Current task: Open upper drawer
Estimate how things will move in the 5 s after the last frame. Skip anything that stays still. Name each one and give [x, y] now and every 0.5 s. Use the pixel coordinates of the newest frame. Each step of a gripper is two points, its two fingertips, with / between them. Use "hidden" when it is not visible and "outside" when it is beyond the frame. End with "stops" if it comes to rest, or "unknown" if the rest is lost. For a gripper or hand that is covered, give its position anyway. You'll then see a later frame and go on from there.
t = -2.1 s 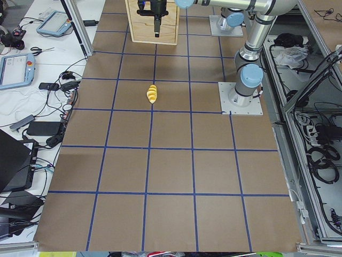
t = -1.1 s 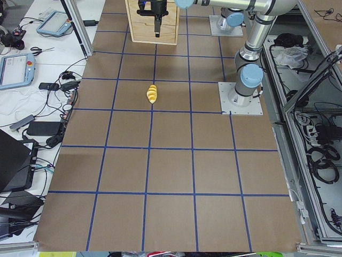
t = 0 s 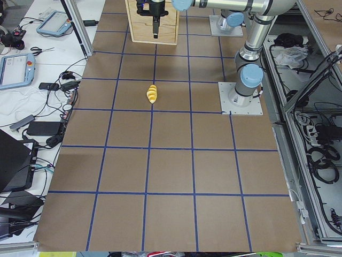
black robot gripper: [156, 38]/[156, 35] [150, 36]/[150, 33] [148, 30]/[148, 28] [149, 27]/[149, 25] [150, 27]/[150, 24] [151, 27]/[151, 25] stops

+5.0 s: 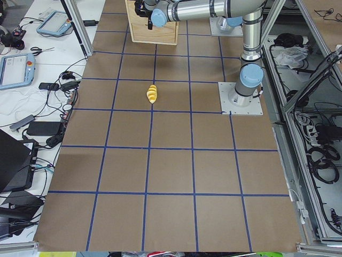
wooden upper drawer with black handle: [152, 7] [152, 9] [152, 11] [151, 15] [151, 18] [151, 20] stops
black robot gripper: [150, 29]/[150, 27] [148, 32]/[148, 30] [146, 35]/[146, 33] [146, 39]/[146, 37] [146, 43]/[146, 41] [146, 44]/[147, 41] [147, 43]/[147, 41] [148, 43]/[148, 40] [151, 41]/[151, 38] [153, 40]/[153, 37] [154, 40]/[154, 37]

